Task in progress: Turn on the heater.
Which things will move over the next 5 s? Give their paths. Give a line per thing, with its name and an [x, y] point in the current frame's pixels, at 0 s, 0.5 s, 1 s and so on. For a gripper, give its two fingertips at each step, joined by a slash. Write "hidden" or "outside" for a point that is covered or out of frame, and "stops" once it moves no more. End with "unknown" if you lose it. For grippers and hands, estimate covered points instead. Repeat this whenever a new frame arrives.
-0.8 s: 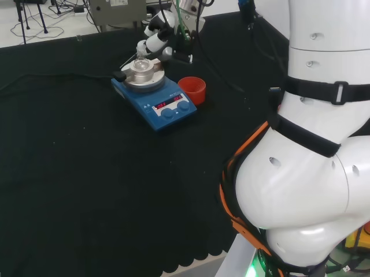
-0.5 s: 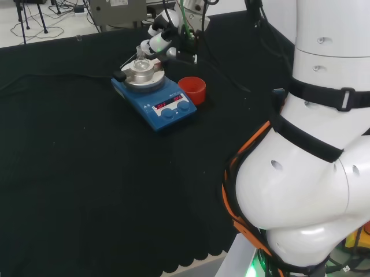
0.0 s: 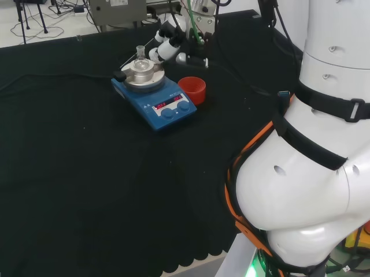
robot gripper: [153, 56]/[158, 39] [165, 78]/[162, 59] [170, 91]/[165, 74] [175, 102]/[168, 88] [178, 107]/[168, 95] [182, 111]/[168, 103] [181, 113]/[167, 106] stops

